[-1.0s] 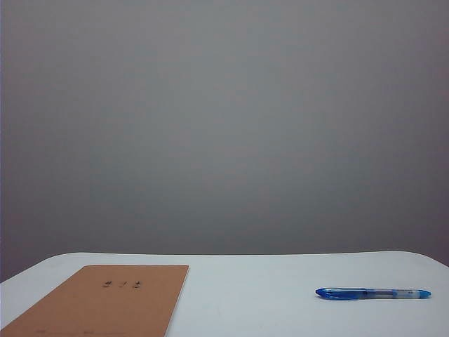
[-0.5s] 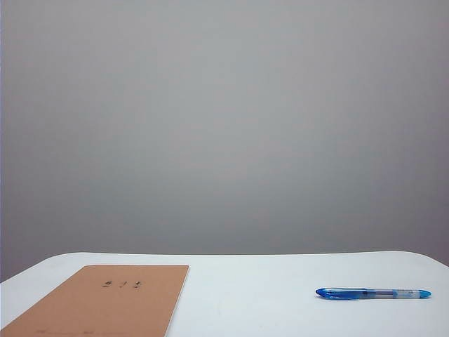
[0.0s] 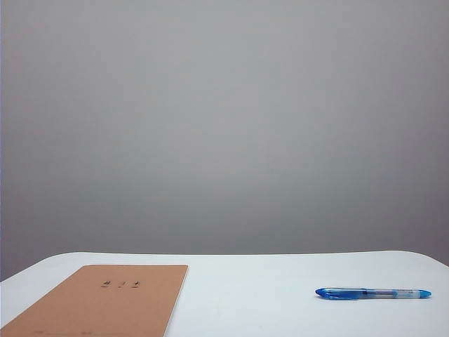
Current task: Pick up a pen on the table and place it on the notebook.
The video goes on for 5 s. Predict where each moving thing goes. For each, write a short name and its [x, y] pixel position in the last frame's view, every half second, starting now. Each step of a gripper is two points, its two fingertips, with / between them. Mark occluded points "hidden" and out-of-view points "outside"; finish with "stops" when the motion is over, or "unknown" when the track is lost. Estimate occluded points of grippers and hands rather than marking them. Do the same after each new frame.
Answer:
blue pen: [373, 293] [373, 293] [373, 293] [373, 293] [373, 293] [373, 293] [373, 293] [352, 281] [272, 221] [186, 226] [120, 284]
robot's left gripper: outside outside [41, 40]/[41, 40] [92, 92]/[92, 92] [128, 103]/[128, 103] [144, 101]/[144, 101] [142, 104]/[142, 104] [142, 104]/[142, 104] [129, 103]/[129, 103] [41, 19]/[41, 19] [21, 41]/[21, 41]
robot's right gripper: outside outside [433, 25]/[433, 25] [375, 146]/[376, 146] [368, 245]/[368, 245] [362, 268]/[358, 257] [369, 300]/[364, 286] [358, 298]/[358, 297] [278, 208]/[278, 208] [118, 231]/[120, 231] [104, 286]/[106, 286]

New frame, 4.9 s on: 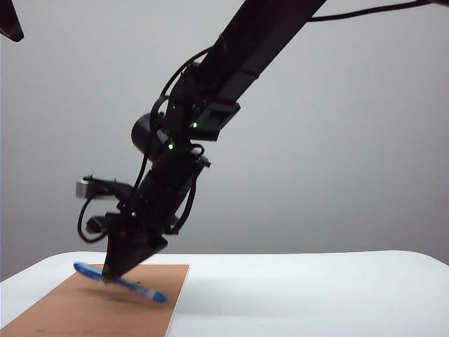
blue pen: [120, 282] [121, 299] stops
robot's left gripper: [20, 41]/[20, 41] [24, 41]/[24, 41] [27, 29]/[27, 29] outside outside outside outside outside outside outside unknown
robot's right gripper: [104, 281]/[106, 280] [79, 299]/[117, 292] [100, 203]/[143, 212] outside outside outside outside outside outside outside unknown

